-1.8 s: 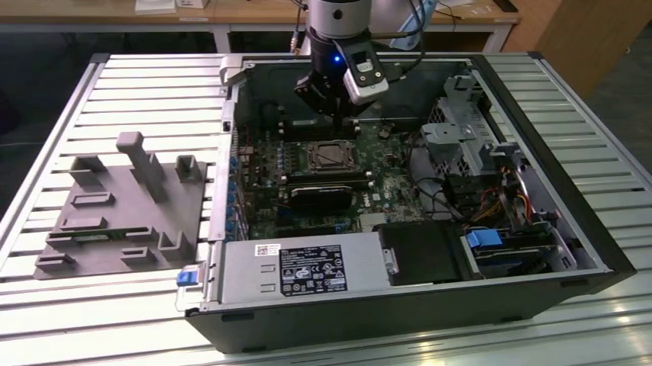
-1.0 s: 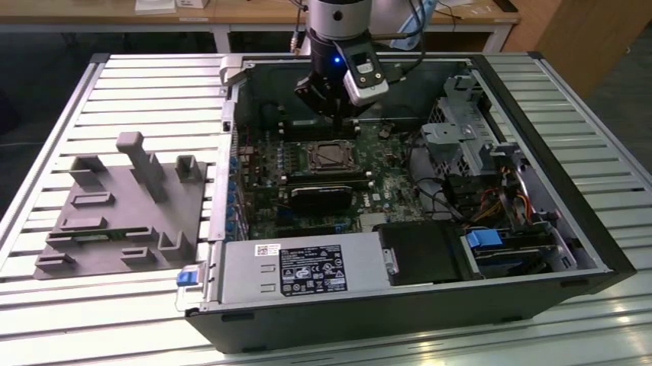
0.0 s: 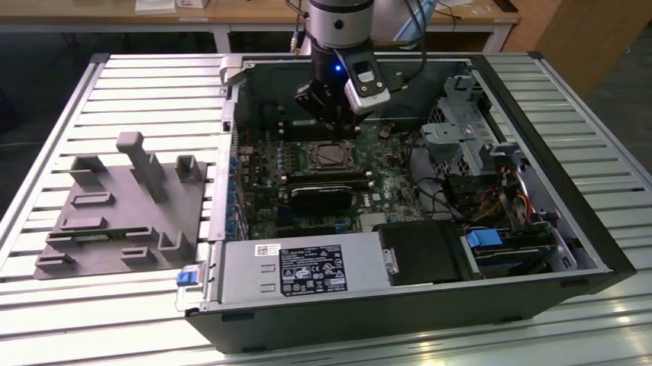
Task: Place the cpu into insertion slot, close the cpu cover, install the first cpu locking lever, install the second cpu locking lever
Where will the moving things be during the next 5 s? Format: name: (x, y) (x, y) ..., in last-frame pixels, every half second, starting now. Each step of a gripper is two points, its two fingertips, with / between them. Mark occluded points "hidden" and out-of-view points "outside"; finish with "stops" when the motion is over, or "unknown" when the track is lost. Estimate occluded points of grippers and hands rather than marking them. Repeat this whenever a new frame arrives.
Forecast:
gripper: (338, 144)/(338, 144) (338, 146)/(338, 146) (338, 147)/(338, 147) (338, 148)/(338, 148) (338, 150)/(337, 150) (337, 153)/(337, 153) (336, 160)/(336, 160) (335, 162)/(334, 162) stops

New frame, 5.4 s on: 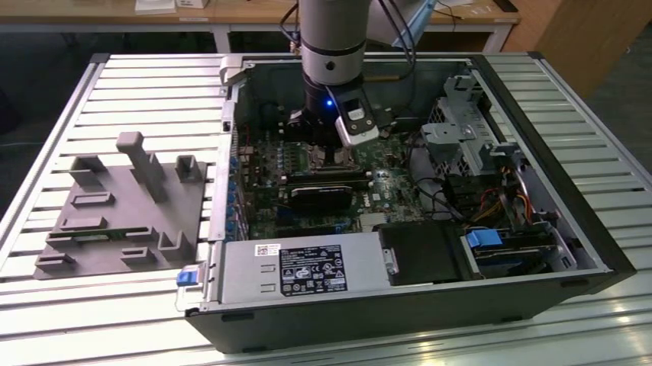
gripper: (331, 164)/(330, 164) (329, 164)/(329, 164) (328, 165)/(328, 165) (327, 168)/(327, 168) (325, 168)/(325, 168) (324, 169)/(324, 169) (323, 171)/(323, 171) stops

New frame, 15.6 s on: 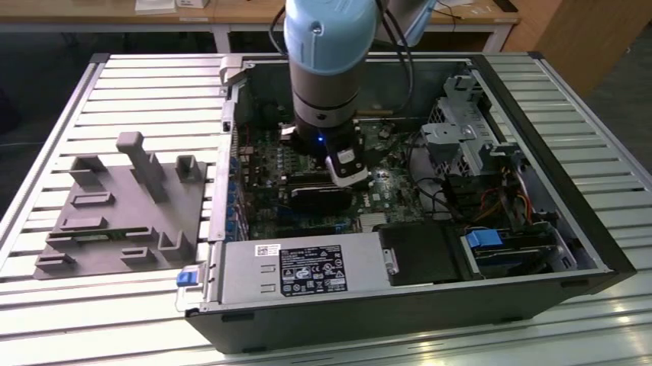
gripper: (320, 166)/(320, 166) (328, 166)/(328, 166) (331, 166)/(330, 166) (331, 166)/(330, 166) (331, 166)/(330, 166) (332, 165)/(332, 165) (334, 163)/(334, 163) (334, 162)/(334, 162) (334, 160)/(333, 160) stops

